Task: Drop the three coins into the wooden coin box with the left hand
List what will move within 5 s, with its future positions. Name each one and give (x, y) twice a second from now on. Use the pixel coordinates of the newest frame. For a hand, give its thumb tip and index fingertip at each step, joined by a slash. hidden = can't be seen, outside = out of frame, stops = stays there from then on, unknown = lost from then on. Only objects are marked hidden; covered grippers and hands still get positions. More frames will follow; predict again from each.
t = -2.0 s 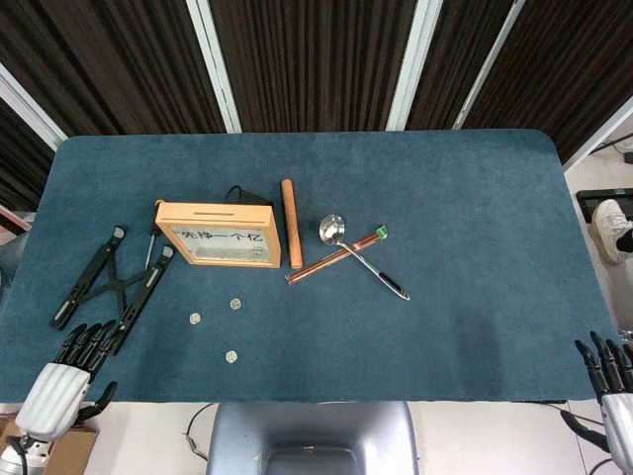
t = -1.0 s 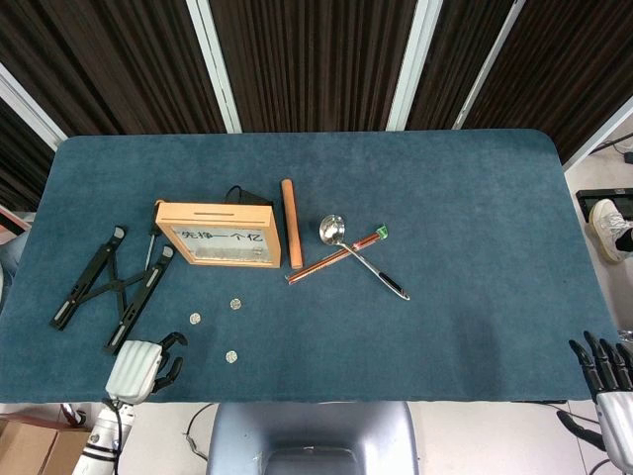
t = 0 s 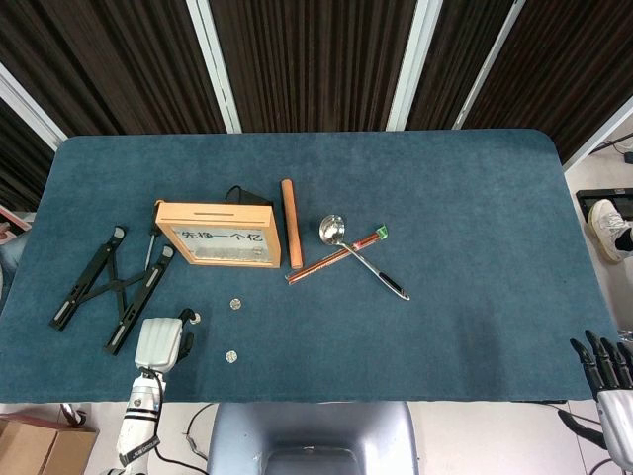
silver coin: (195, 319) (195, 319) (195, 319) (194, 318) (193, 317) (192, 316) (193, 313) (203, 272) (224, 210) stops
left robot hand: (191, 333)/(194, 318) (193, 330)/(195, 317) (194, 327)/(196, 315) (194, 324)/(195, 315) (194, 321)/(195, 314) (194, 320)/(194, 313) (194, 317)/(194, 310) (203, 275)/(204, 269) (225, 213)/(225, 207) stops
right robot hand: (559, 411)/(572, 339) (561, 411)/(574, 340) (562, 411)/(576, 340) (564, 412)/(578, 340) (566, 413)/(582, 342) (567, 414)/(583, 342) (568, 413)/(583, 342) (573, 413)/(591, 341) (582, 412)/(603, 337) (586, 411)/(609, 337) (587, 412)/(611, 338)

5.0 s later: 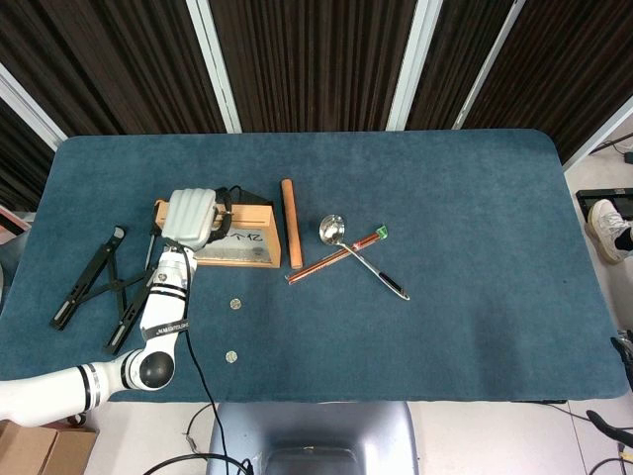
left robot hand: (228, 215)/(228, 209) (229, 215)/(231, 189) (257, 271)/(265, 255) (248, 330)/(255, 316) (245, 325)/(250, 312) (237, 313)/(240, 299) (234, 312)/(238, 300) (233, 311)/(236, 300) (233, 308)/(236, 299) stops
right robot hand: (587, 412)/(611, 338) (590, 412)/(614, 338) (585, 416)/(608, 341) (579, 421)/(598, 347) (582, 421)/(603, 346) stops

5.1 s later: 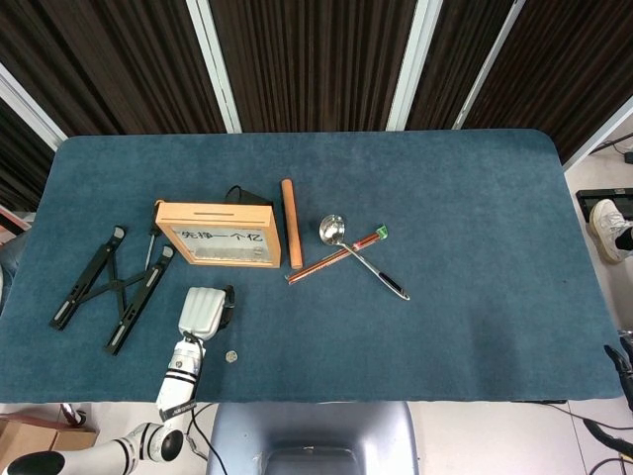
silver coin: (230, 302) (229, 300) (230, 243) (227, 204) (223, 205) (224, 211) (224, 212) hidden hidden hidden hidden
left robot hand: (230, 306)/(231, 299) (230, 303)/(230, 297) (230, 246)/(231, 240) (227, 207)/(227, 201) (224, 207)/(224, 201) (224, 213)/(225, 208) (225, 214)/(225, 200) (223, 254)/(228, 230) (216, 342)/(226, 323) (216, 380)/(223, 366) (226, 371)/(233, 359)
right robot hand: (584, 421)/(604, 346) (583, 420)/(603, 345) (582, 419)/(601, 343) (587, 418)/(608, 343) (588, 418)/(611, 343) (589, 418)/(611, 343) (589, 418)/(611, 343) (586, 419)/(607, 345) (579, 423)/(596, 349) (575, 425)/(589, 350) (576, 426)/(591, 350)

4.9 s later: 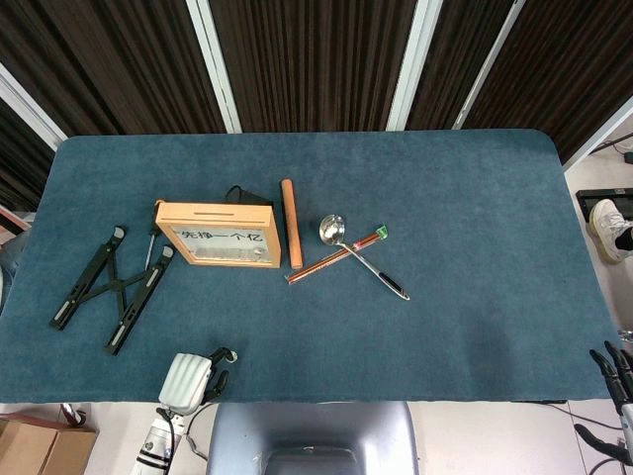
silver coin: (231, 356) (231, 356) (231, 356) (231, 356) (231, 356) (231, 356) (227, 357) (226, 357) (223, 356) (223, 351) (202, 258)
left robot hand: (226, 371)/(232, 359) (228, 369)/(233, 356) (229, 367)/(233, 354) (227, 366)/(233, 355) (225, 365)/(232, 355) (227, 364)/(232, 354) (227, 362)/(228, 354) (225, 361)/(226, 354) (223, 360)/(225, 353) (222, 354)/(224, 348) (201, 261)/(203, 255)

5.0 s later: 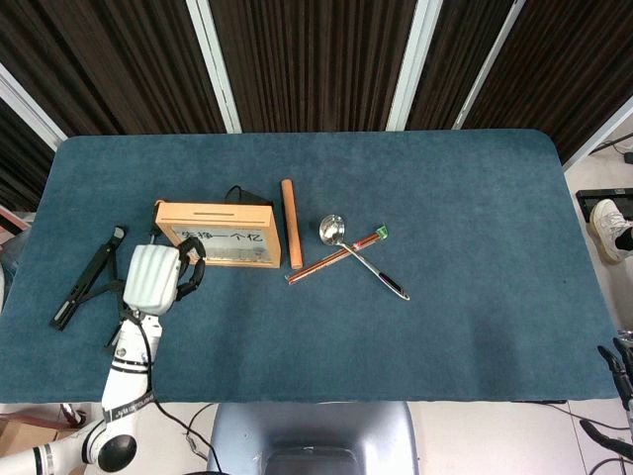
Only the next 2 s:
silver coin: (202, 258) (213, 207) (216, 210) (218, 212) hidden
left robot hand: (201, 261)/(203, 255) (213, 210)/(214, 204) (216, 213)/(217, 207) (218, 215)/(219, 209) (216, 215)/(221, 189)
right robot hand: (581, 422)/(598, 346) (586, 420)/(606, 344) (590, 420)/(611, 344) stops

